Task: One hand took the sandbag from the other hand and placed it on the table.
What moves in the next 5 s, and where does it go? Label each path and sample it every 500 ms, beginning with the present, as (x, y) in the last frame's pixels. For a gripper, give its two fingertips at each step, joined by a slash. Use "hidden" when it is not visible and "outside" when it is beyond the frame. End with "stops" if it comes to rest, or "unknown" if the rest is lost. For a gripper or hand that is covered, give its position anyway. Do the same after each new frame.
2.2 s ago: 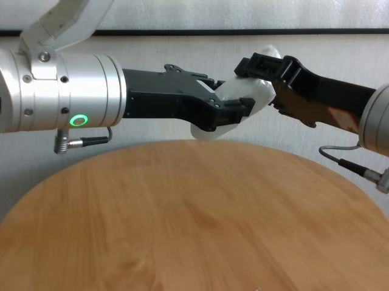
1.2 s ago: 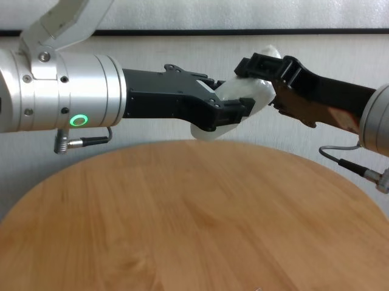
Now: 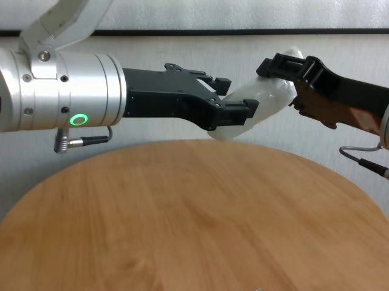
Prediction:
white plastic-wrapped sandbag: (258, 97) (261, 99) (263, 100) (264, 103) (265, 105) (265, 108) (266, 110) (273, 110) (293, 114) (316, 124) (337, 135)
robot's left gripper: (231, 74)/(255, 92) (225, 70)/(261, 97) (220, 68)/(262, 99) (202, 68)/(244, 98) (167, 68)/(211, 97) (130, 69)/(177, 97) (121, 71)/(169, 99) stops
robot's right gripper: (262, 60)/(278, 85) (266, 61)/(282, 86) (268, 61)/(284, 86) (270, 63)/(285, 87) (271, 65)/(287, 89) (271, 68)/(287, 91) (270, 70)/(287, 93) (279, 71)/(296, 93) (297, 77)/(315, 98) (318, 90)/(337, 108) (337, 102)/(357, 119)

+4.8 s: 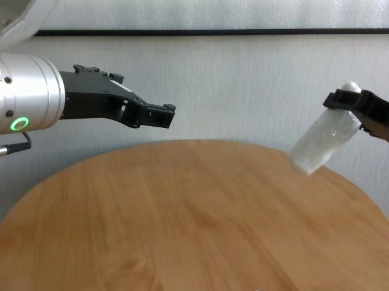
white plastic-wrapped sandbag: (328, 130) (350, 143) (363, 160) (367, 169) (364, 176) (360, 184) (356, 188) (344, 198) (340, 198) stops
robot's right gripper: (329, 97)/(349, 115) (346, 112)/(368, 127) (354, 129)/(378, 141) (355, 139)/(380, 149) (348, 149)/(374, 156) (343, 155)/(370, 161) (340, 153)/(374, 161) (337, 151)/(379, 161) (337, 151)/(379, 161) (336, 150)/(378, 160) (317, 143)/(359, 152)

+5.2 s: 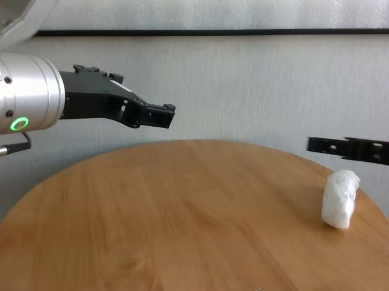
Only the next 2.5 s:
robot's right gripper: (301, 139)/(343, 147) (255, 127)/(299, 134) (226, 120)/(271, 127) (220, 117)/(265, 124) stops

